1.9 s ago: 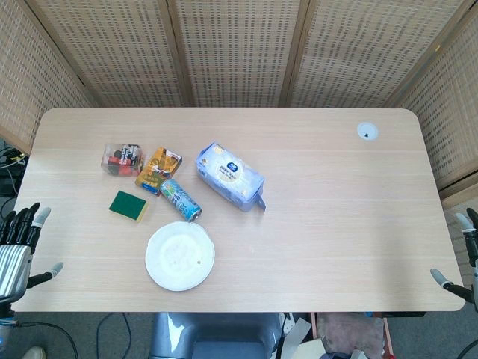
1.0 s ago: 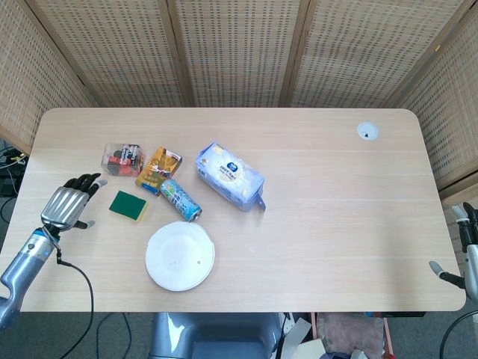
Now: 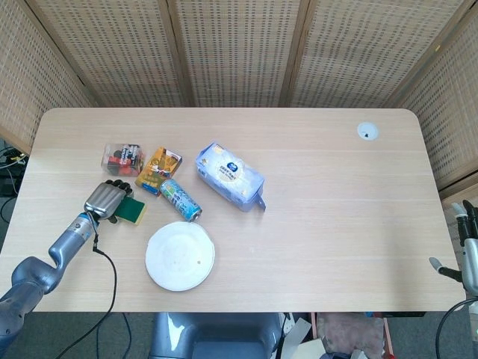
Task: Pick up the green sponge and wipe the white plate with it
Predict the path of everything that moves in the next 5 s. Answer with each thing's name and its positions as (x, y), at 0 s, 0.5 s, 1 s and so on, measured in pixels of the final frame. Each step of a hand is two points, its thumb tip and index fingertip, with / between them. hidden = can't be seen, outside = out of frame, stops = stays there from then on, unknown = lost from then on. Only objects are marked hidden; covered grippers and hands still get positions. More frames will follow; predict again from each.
green and yellow sponge: (128, 209) (136, 209) (184, 236) (193, 247) (196, 252) (201, 249) (202, 247) (200, 247) (203, 249) stops
left robot hand: (119, 221)/(133, 194) (128, 219)/(143, 191) (178, 242)/(198, 222) (188, 254)/(210, 238) (192, 259)/(215, 246) (197, 257)/(219, 244) (199, 257)/(220, 245) (197, 260)/(219, 250) (200, 262)/(221, 251) stops
right robot hand: (431, 259)/(454, 204) (432, 260)/(456, 204) (436, 260)/(462, 204) (439, 260)/(467, 205) stops

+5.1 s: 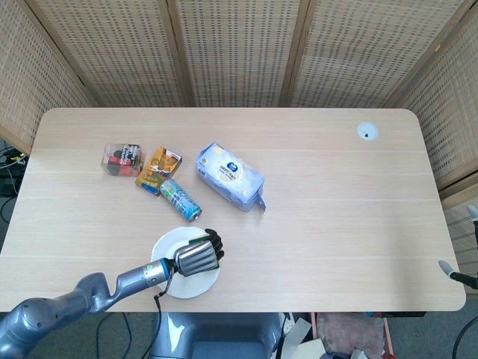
green and yellow sponge: (204, 253) (209, 250) (205, 254) (213, 250) (209, 252) (197, 243) (198, 244) (198, 242) (200, 235) (152, 213) (123, 213)
white plate: (185, 263) (188, 261) (186, 262) (190, 261) (186, 257) (175, 254) stops
left robot hand: (200, 266)/(222, 255) (205, 262)/(226, 250) (202, 267)/(223, 257) (208, 262)/(230, 250) (205, 266)/(227, 257) (193, 256)/(215, 244) (193, 254)/(215, 240) (192, 251)/(214, 238) (191, 241)/(211, 224) (145, 221)/(161, 196) (116, 221)/(129, 194)

